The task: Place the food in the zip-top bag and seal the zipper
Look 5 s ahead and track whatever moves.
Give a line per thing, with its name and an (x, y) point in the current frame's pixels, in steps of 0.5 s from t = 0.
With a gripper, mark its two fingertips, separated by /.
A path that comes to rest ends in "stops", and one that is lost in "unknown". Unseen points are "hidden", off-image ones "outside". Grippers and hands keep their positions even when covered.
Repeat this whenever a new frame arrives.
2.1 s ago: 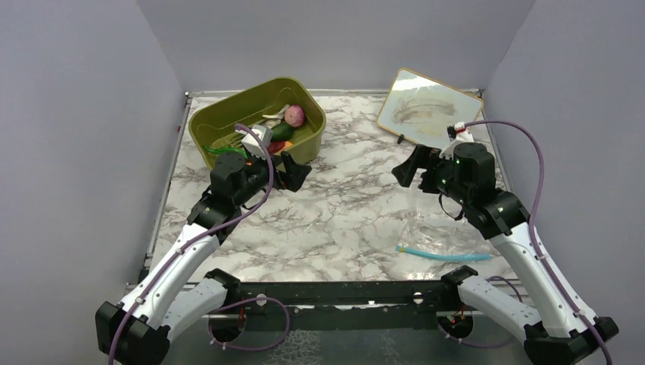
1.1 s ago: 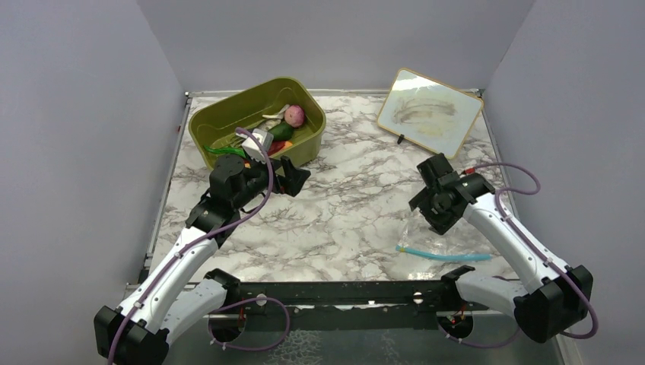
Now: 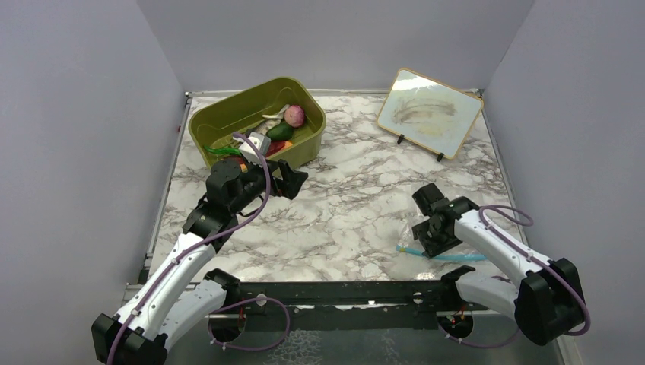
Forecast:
clear zip-top bag with blue zipper: (446, 224) (446, 223) (443, 218) (436, 208) (436, 208) (436, 208) (436, 207) (434, 203) (427, 187) (404, 176) (367, 174)
robot's left gripper: (282, 163)/(307, 173) (283, 164)/(308, 175) (283, 164)/(308, 175) (283, 165)/(308, 176) (300, 174)/(319, 185) (301, 172)/(322, 185) (297, 171)/(319, 184) (293, 170)/(316, 184) (293, 175)/(316, 188) (303, 169)/(324, 180) (334, 189)/(349, 202)
robot's right gripper: (418, 239)/(425, 252) (416, 242)/(421, 254) (416, 243)/(418, 246) (412, 232)/(412, 233) (414, 213)/(415, 214) (427, 224)/(433, 237) (430, 238)/(435, 250) (434, 235)/(435, 236) (437, 211)/(438, 212) (411, 182)/(412, 182) (374, 185)/(375, 185)

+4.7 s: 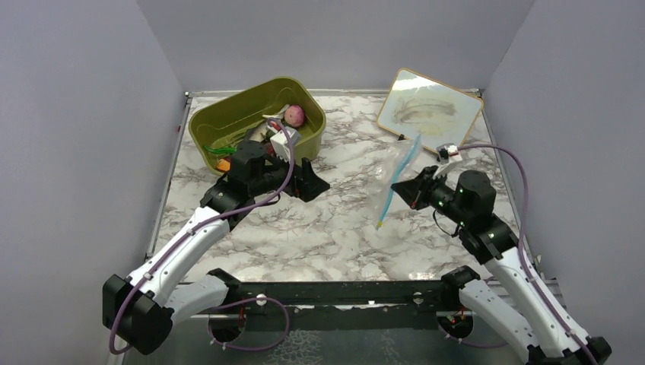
clear zip-top bag with blue zipper: (391, 175) (355, 173) (352, 177) (349, 181) (349, 188) (349, 193) stops
robot's left gripper: (311, 174)/(330, 185) (341, 190)/(354, 203) (356, 192)/(366, 200) (365, 197)/(365, 197) (364, 201)/(364, 202) stops
robot's right gripper: (393, 184)/(394, 184) (371, 182)/(372, 182) (369, 183)/(369, 183) (368, 185)/(370, 185) (379, 177)/(383, 180) (387, 156)/(392, 165) (383, 154)/(388, 163) (377, 152)/(383, 161) (376, 157)/(381, 163) (378, 169)/(379, 170) (376, 159)/(379, 163)

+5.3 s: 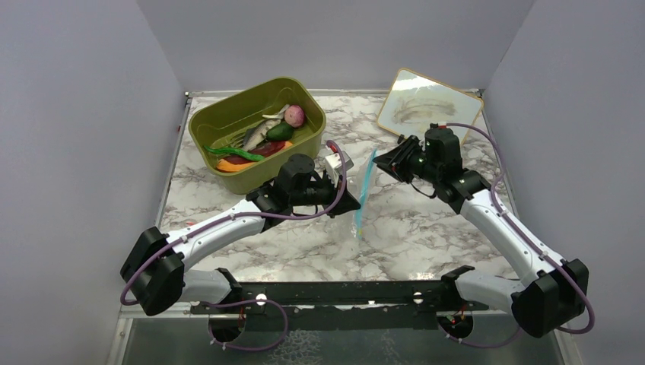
clear zip-top bag with blue zipper: (348, 195) (348, 195) (349, 195) (352, 196) (357, 196) (359, 197) (358, 200) (359, 201) (361, 199) (366, 193) (375, 177)
robot's left gripper: (361, 206)/(361, 206) (361, 206)/(361, 206) (361, 206)/(362, 206) (354, 195)/(363, 206) (359, 174)/(375, 191) (367, 179)/(376, 187) (368, 185)/(368, 185) (363, 186)/(363, 186) (363, 187)/(363, 187) (365, 185)/(365, 185) (351, 177)/(351, 177)
robot's right gripper: (375, 160)/(378, 164) (373, 161)/(375, 164) (371, 163)/(373, 166) (376, 159)/(376, 160) (375, 158)/(376, 159) (375, 158)/(376, 159) (384, 165)/(384, 165) (388, 168)/(395, 169) (376, 187)/(384, 190) (384, 194)/(385, 194) (403, 178)/(403, 178)

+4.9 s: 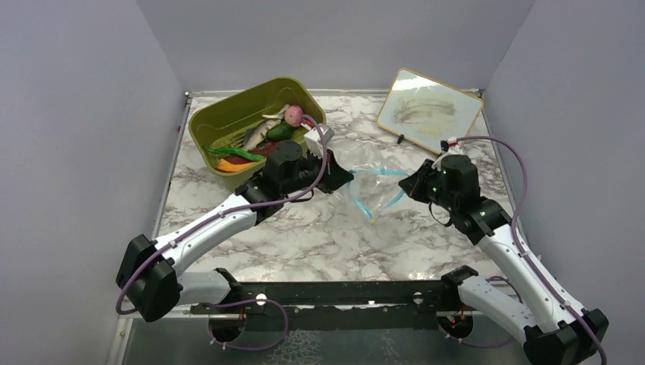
clear zip-top bag with blue zipper: (372, 184) (383, 158) (428, 161) (408, 189) (397, 195) (391, 193) stops
robot's left gripper: (353, 176)/(353, 176) (355, 179)/(362, 183) (367, 173)/(380, 181) (369, 173)/(384, 178) (361, 181)/(377, 184) (360, 189)/(361, 189) (356, 187)/(359, 188) (344, 173)/(361, 181) (305, 127)/(335, 133) (278, 106)/(299, 105) (277, 106)/(293, 104)
robot's right gripper: (402, 182)/(403, 182) (406, 159)/(407, 159) (435, 156)/(436, 156) (395, 184)/(395, 184) (383, 178)/(383, 178) (397, 168)/(397, 169) (410, 172)/(411, 172) (403, 179)/(404, 179) (399, 182)/(400, 182) stops

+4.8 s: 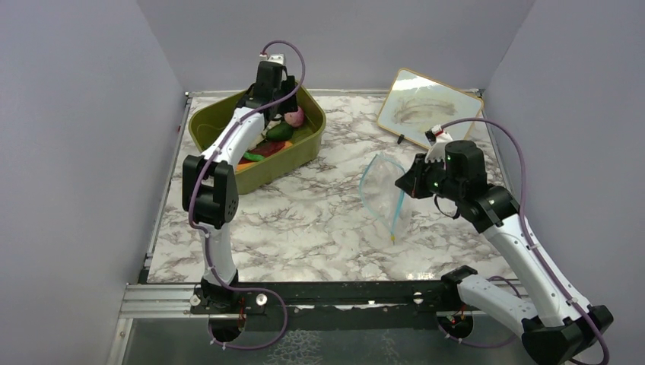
clear zip-top bag with blue zipper: (387, 196) (387, 194) (387, 194) (386, 195) (385, 196) (385, 195) (383, 193) (380, 188) (373, 181) (372, 182) (371, 187)
red onion: (294, 116) (294, 116) hidden hidden hidden hidden (288, 118) (303, 132) (339, 163) (349, 171) (348, 173)
robot's left gripper: (276, 104)/(292, 103) (281, 109)/(298, 107) (285, 116)/(304, 115) (286, 115)/(303, 115) (283, 112)/(300, 112) (278, 105)/(297, 104) (280, 117)/(298, 115) (294, 129)/(309, 128) (338, 162)/(349, 166) (345, 167)/(354, 169) (343, 171)/(355, 173)
robot's right gripper: (397, 182)/(398, 182) (398, 180)/(399, 180) (398, 179)/(399, 179) (397, 179)/(398, 179) (396, 181)/(396, 181) (395, 180)/(396, 180) (388, 179)/(389, 179) (378, 171)/(378, 172) (370, 166)/(371, 166) (369, 165)/(370, 165) (366, 169)/(366, 169)

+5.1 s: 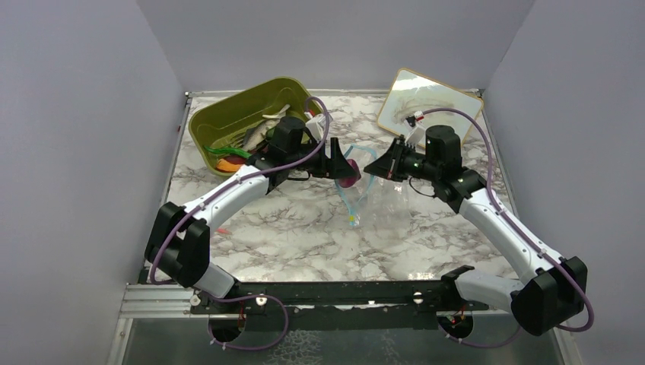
clear zip-top bag with blue zipper: (371, 189) (369, 189) (367, 190) (367, 189) (360, 185) (371, 171) (375, 171) (379, 175) (381, 175) (382, 173) (382, 168)
red onion: (348, 173) (349, 173) (357, 190) (360, 190) (356, 191) (367, 185) (377, 187) (382, 191) (383, 191) (384, 189) (384, 185)
robot's left gripper: (343, 171)/(356, 173) (343, 171)/(358, 173) (341, 169)/(360, 173) (332, 161)/(351, 167) (341, 167)/(341, 167) (346, 160)/(346, 160) (347, 157)/(358, 161) (318, 130)/(340, 136) (276, 108)/(296, 111) (272, 108)/(287, 112) (278, 101)/(289, 105)
robot's right gripper: (365, 169)/(366, 169) (366, 171)/(366, 171) (366, 171)/(366, 171) (368, 169)/(369, 169) (376, 166)/(377, 166) (397, 154)/(398, 154) (387, 159)/(387, 159) (390, 163)/(391, 163) (391, 160)/(392, 160) (392, 157)/(393, 157) (392, 155)/(393, 155)

